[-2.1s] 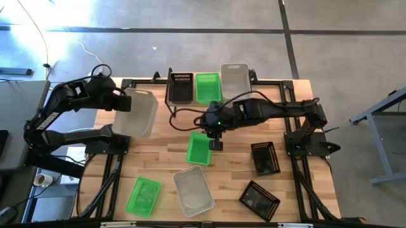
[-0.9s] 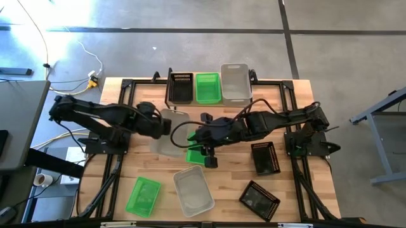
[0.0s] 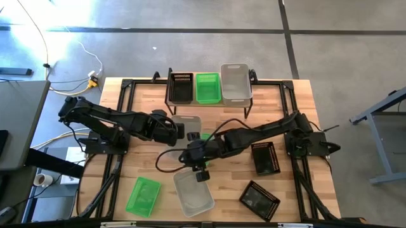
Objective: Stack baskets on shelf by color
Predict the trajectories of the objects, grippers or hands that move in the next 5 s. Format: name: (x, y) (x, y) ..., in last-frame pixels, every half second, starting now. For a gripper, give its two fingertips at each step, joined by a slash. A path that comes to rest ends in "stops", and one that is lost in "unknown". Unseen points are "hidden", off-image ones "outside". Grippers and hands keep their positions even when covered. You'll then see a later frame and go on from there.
gray plastic basket: (185, 139) (187, 139) (192, 137) (200, 136) (207, 139) (207, 148) (218, 129) (237, 94) (249, 75) (242, 72) (239, 73)
robot's left gripper: (171, 129)/(171, 129) (173, 129)/(173, 129) (181, 128)/(181, 128) (184, 128)/(185, 129) (183, 132)/(187, 133) (178, 124)/(181, 127) (173, 119)/(176, 122) (173, 111)/(175, 115) (172, 107)/(175, 110) stops
robot's right gripper: (185, 165)/(183, 157) (187, 164)/(186, 156) (195, 161)/(194, 153) (198, 157)/(198, 156) (203, 162)/(203, 162) (204, 172)/(204, 172) (214, 153)/(214, 153) (231, 119)/(231, 119) (244, 101)/(244, 101) (239, 97)/(239, 97) (237, 95)/(237, 95)

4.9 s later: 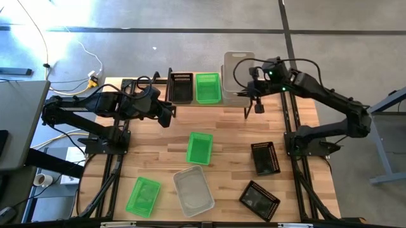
robot's left gripper: (172, 104)/(175, 107) (172, 104)/(175, 107) (172, 104)/(175, 107) (172, 104)/(175, 107) (172, 104)/(175, 107) (172, 104)/(175, 107) (172, 104)/(175, 108) (172, 121)/(173, 125) (162, 130)/(163, 135) (159, 142)/(159, 146) (158, 146)/(158, 151)
robot's right gripper: (237, 95)/(237, 95) (236, 95)/(236, 95) (236, 92)/(236, 92) (236, 91)/(236, 91) (236, 92)/(236, 89) (238, 90)/(238, 85) (242, 102)/(243, 98) (241, 118)/(243, 115) (247, 139)/(250, 137) (253, 163)/(256, 160) (270, 157)/(274, 155)

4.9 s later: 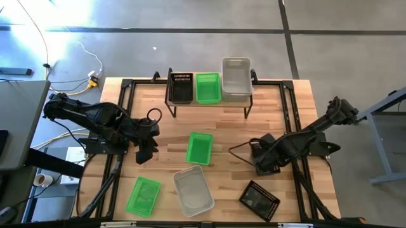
black plastic basket: (265, 158) (265, 158) (265, 158) (263, 162) (246, 155) (229, 147) (210, 138) (196, 129) (191, 121) (189, 120) (188, 120)
robot's left gripper: (157, 146)/(158, 151) (158, 143)/(160, 147) (159, 144)/(161, 148) (161, 145)/(162, 149) (168, 146)/(168, 151) (175, 145)/(175, 150) (177, 142)/(176, 148) (177, 140)/(177, 145) (181, 138)/(180, 143) (184, 138)/(183, 143) (184, 135)/(184, 138)
robot's right gripper: (268, 158)/(272, 156) (275, 156)/(279, 154) (275, 160)/(279, 158) (274, 163)/(274, 163) (261, 155)/(261, 155) (243, 150)/(243, 150) (220, 138)/(220, 138) (207, 130)/(207, 130) (202, 124)/(202, 124) (200, 123)/(200, 123) (198, 125)/(198, 125)

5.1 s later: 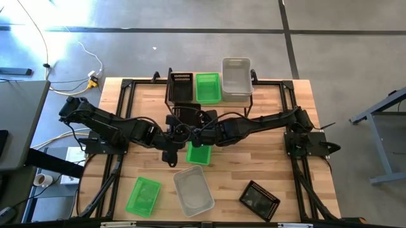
black plastic basket: (187, 120) (188, 120) (184, 116) (183, 106) (182, 95) (181, 85) stops
robot's left gripper: (184, 137)/(184, 137) (182, 137)/(182, 137) (177, 132)/(177, 132) (170, 104)/(170, 104) (175, 97)/(175, 97) (175, 97)/(175, 97) (176, 96)/(176, 98) (174, 92)/(174, 98) (175, 92)/(176, 98) (175, 92)/(176, 97) (165, 97)/(166, 103)
robot's right gripper: (198, 126)/(198, 126) (196, 127)/(201, 126) (202, 124)/(207, 122) (206, 116)/(211, 113) (209, 110)/(214, 107) (211, 109)/(216, 106) (211, 109)/(216, 106) (210, 115)/(214, 111) (209, 119)/(214, 116) (209, 119)/(214, 116) (206, 133)/(209, 128)

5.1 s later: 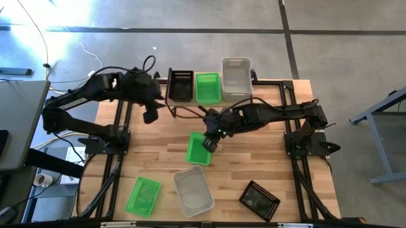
green plastic basket: (199, 148) (199, 148) (199, 148) (199, 148) (199, 148) (199, 148) (198, 148) (199, 149) (196, 140) (199, 117) (205, 87)
robot's left gripper: (164, 100)/(165, 106) (158, 121)/(158, 127) (157, 127)/(157, 133) (157, 126)/(157, 132) (157, 126)/(157, 132) (157, 126)/(157, 132) (157, 126)/(157, 132) (157, 126)/(157, 132) (157, 126)/(157, 132) (157, 119)/(158, 125) (157, 114)/(159, 119)
robot's right gripper: (204, 135)/(207, 130) (201, 155)/(203, 150) (202, 165)/(202, 159) (204, 166)/(204, 161) (204, 166)/(203, 160) (203, 164)/(203, 159) (203, 163)/(203, 162) (203, 162)/(203, 162) (202, 156)/(202, 156) (204, 136)/(204, 136) (212, 102)/(212, 102)

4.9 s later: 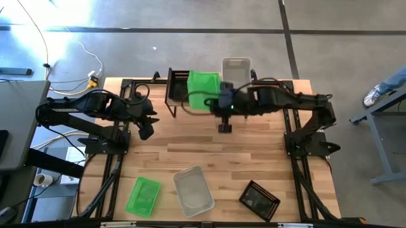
green plastic basket: (204, 91) (208, 77) (207, 82) (207, 83) (207, 83) (207, 85) stops
robot's left gripper: (157, 114)/(159, 120) (156, 112)/(159, 117) (156, 112)/(159, 117) (156, 112)/(159, 117) (156, 112)/(159, 117) (156, 112)/(159, 116) (156, 112)/(159, 116) (156, 113)/(159, 117) (156, 126)/(158, 131) (152, 143)/(154, 148) (146, 158)/(148, 163)
robot's right gripper: (210, 108)/(210, 108) (216, 92)/(216, 92) (215, 97)/(215, 97) (215, 96)/(215, 96) (216, 96)/(216, 96) (215, 96)/(215, 93) (215, 96)/(215, 91) (216, 106)/(217, 101) (216, 126)/(217, 121) (217, 142)/(219, 138) (219, 152)/(222, 148)

